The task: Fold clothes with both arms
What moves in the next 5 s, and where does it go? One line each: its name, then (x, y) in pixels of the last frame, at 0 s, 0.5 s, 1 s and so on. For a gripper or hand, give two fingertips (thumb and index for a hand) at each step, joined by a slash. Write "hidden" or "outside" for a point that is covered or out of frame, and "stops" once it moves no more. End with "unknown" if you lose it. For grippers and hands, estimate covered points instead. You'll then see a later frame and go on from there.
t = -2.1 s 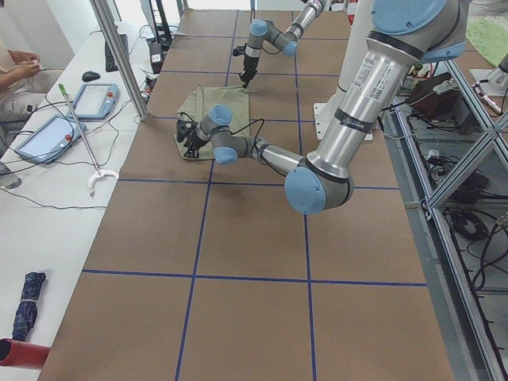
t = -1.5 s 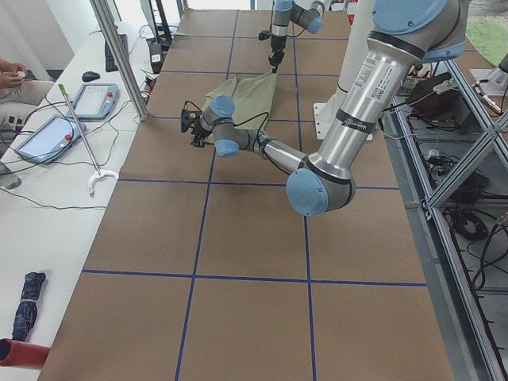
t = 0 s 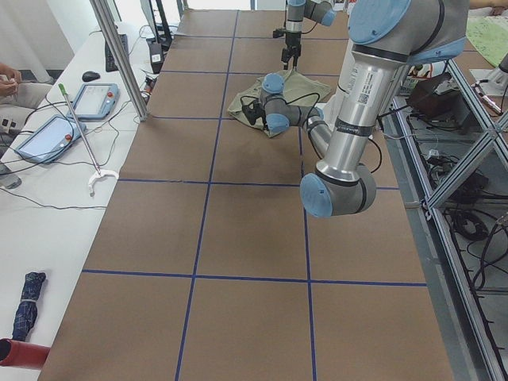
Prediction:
olive green shirt: (278, 101) (278, 101) (278, 101) (278, 101) (275, 102) (258, 113) (241, 123) (231, 129) stops
robot's left gripper: (264, 129)/(257, 119) (279, 132)/(272, 122) (280, 136)/(274, 127) (274, 136)/(271, 131) (268, 133)/(268, 133) (242, 136)/(242, 136) (195, 148)/(195, 148) (175, 141)/(175, 140) (186, 143)/(186, 134) (195, 145)/(195, 136) (197, 148)/(197, 139)
robot's right gripper: (287, 71)/(295, 67) (284, 71)/(293, 68) (284, 72)/(292, 68) (284, 72)/(292, 68) (284, 72)/(292, 68) (282, 71)/(291, 68) (277, 69)/(286, 66) (262, 72)/(272, 70) (249, 83)/(259, 80) (254, 102)/(258, 94) (265, 114)/(264, 103)

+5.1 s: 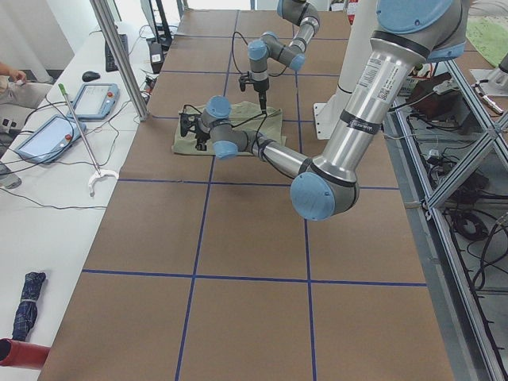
human hand on the left: (5, 79)/(8, 83) (6, 69)/(10, 73) (10, 66)/(16, 70) (21, 75)/(27, 79) (31, 84)/(38, 87) (38, 82)/(45, 85) (44, 79)/(51, 83) (47, 80)/(54, 83) (50, 81)/(56, 83) (53, 80)/(59, 82) (56, 73)/(61, 75)
human hand on the right: (20, 77)/(25, 81) (20, 77)/(25, 80) (22, 76)/(28, 81) (28, 77)/(34, 82) (33, 78)/(40, 83) (36, 76)/(43, 80) (41, 73)/(48, 76) (53, 66)/(60, 67) (65, 59)/(72, 58) (74, 53)/(80, 51) (71, 54)/(77, 52)
robot's right gripper: (266, 115)/(265, 104) (270, 117)/(269, 106) (272, 115)/(272, 103) (277, 96)/(274, 85) (274, 93)/(270, 81) (260, 107)/(256, 95) (259, 115)/(255, 102) (259, 115)/(255, 102) (257, 102)/(254, 89) (250, 94)/(245, 82) (229, 112)/(226, 100)

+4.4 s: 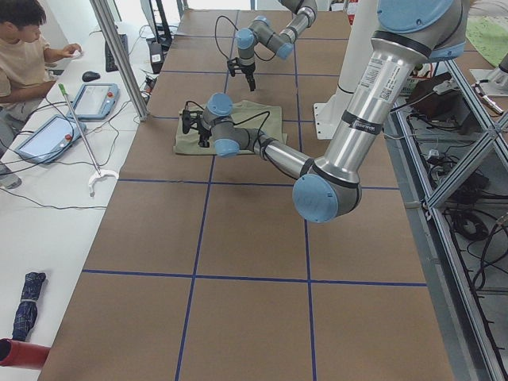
human hand on the left: (52, 82)/(58, 83) (56, 75)/(61, 76) (59, 68)/(64, 69) (60, 64)/(65, 65) (55, 70)/(61, 72) stops
human hand on the right: (75, 53)/(81, 51) (72, 53)/(78, 52) (69, 54)/(75, 53) (65, 56)/(71, 56) (58, 62)/(62, 66) stops
robot's right gripper: (253, 91)/(249, 79) (233, 110)/(230, 97) (222, 117)/(220, 105) (210, 104)/(208, 92) (210, 100)/(210, 89) (236, 104)/(241, 95) (264, 104)/(273, 98) (272, 108)/(280, 103) (270, 108)/(278, 103) stops

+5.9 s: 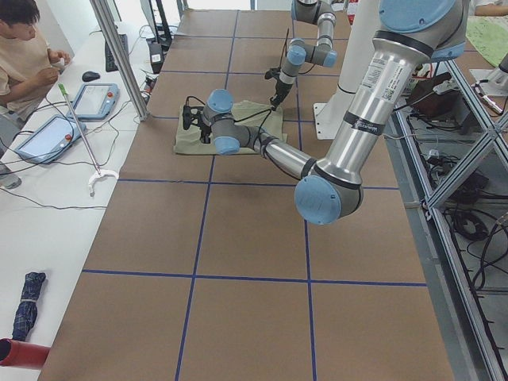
olive green shirt: (229, 129) (234, 127) (235, 127) (235, 126) (236, 126) (236, 126) (238, 125) (242, 124) stops
human hand on the left: (55, 68)/(60, 70) (58, 79)/(63, 84) (58, 80)/(63, 84) (58, 79)/(63, 84) (56, 77)/(61, 81) (50, 74)/(56, 77) (42, 70)/(48, 71) (31, 65)/(37, 65) (21, 60)/(26, 58) (15, 57)/(20, 55) outside
human hand on the right: (62, 60)/(67, 61) (74, 51)/(79, 47) (70, 53)/(74, 48) (63, 56)/(67, 52) (57, 60)/(61, 58) (51, 65)/(56, 67) (45, 67)/(49, 69) (37, 65)/(38, 63) (30, 62)/(28, 58) (25, 60)/(21, 54) (24, 58)/(19, 53)
robot's left gripper: (202, 139)/(202, 130) (216, 139)/(215, 129) (260, 137)/(256, 127) (279, 146)/(275, 137) (287, 149)/(282, 140) (289, 150)/(285, 141) (289, 149)/(286, 143) (288, 145)/(287, 145) (294, 134)/(293, 133) (309, 112)/(308, 111) (283, 103)/(283, 102)
robot's right gripper: (274, 110)/(274, 110) (277, 104)/(277, 104) (280, 103)/(281, 102) (280, 103)/(281, 102) (280, 103)/(281, 102) (281, 103)/(281, 102) (280, 102)/(281, 102) (280, 102)/(281, 102) (285, 98)/(286, 98) (294, 92)/(295, 92) (273, 83)/(273, 83)

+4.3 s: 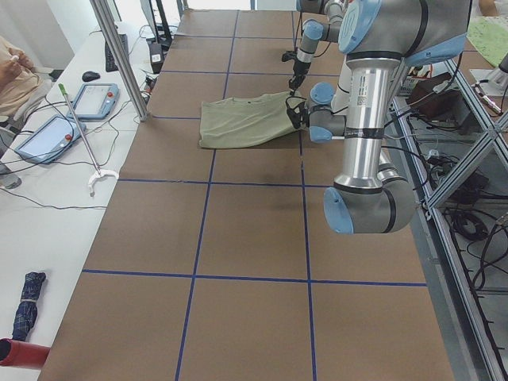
olive green shirt: (248, 121) (244, 123) (240, 124) stops
human hand on the left: (15, 57)/(20, 55) outside outside (9, 52)/(14, 47) (9, 52)/(14, 47) (9, 51)/(13, 46) (7, 49)/(12, 44) (6, 48)/(11, 42) (7, 50)/(12, 45) (7, 52)/(13, 48) (8, 55)/(13, 51)
human hand on the right: (26, 61)/(22, 55) (24, 59)/(20, 53) (23, 58)/(18, 52) (22, 56)/(17, 49) (21, 56)/(17, 48) (21, 55)/(16, 48) (19, 53)/(14, 46) (18, 52)/(13, 45) (18, 53)/(13, 46) stops
robot's left gripper: (304, 122)/(304, 121) (301, 106)/(301, 106) (264, 105)/(264, 104) (243, 115)/(243, 115) (233, 122)/(233, 121) (212, 135)/(212, 133) (196, 146)/(195, 137) (194, 140)/(193, 131) (190, 137)/(190, 127) stops
robot's right gripper: (292, 96)/(293, 95) (286, 87)/(287, 87) (256, 83)/(256, 83) (234, 90)/(234, 90) (228, 95)/(228, 94) (216, 99)/(221, 97) (199, 92)/(209, 88) (208, 96)/(217, 93) (227, 109)/(229, 108) (231, 114)/(231, 114) (211, 103)/(211, 103)

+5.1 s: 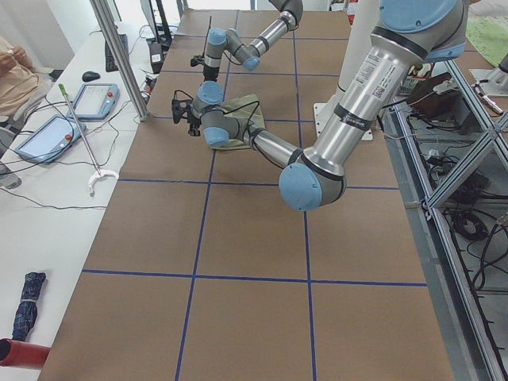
robot's left gripper: (190, 133)/(190, 123) (205, 126)/(205, 118) (226, 119)/(226, 119) (235, 121)/(235, 121) (233, 124)/(232, 123) (213, 123)/(213, 123) (186, 116)/(186, 116) (202, 116)/(202, 115) (232, 121)/(232, 121) (241, 126)/(241, 126) (235, 130)/(235, 130)
robot's right gripper: (208, 100)/(208, 100) (200, 85)/(200, 85) (205, 73)/(205, 73) (205, 70)/(211, 65) (205, 69)/(212, 64) stops

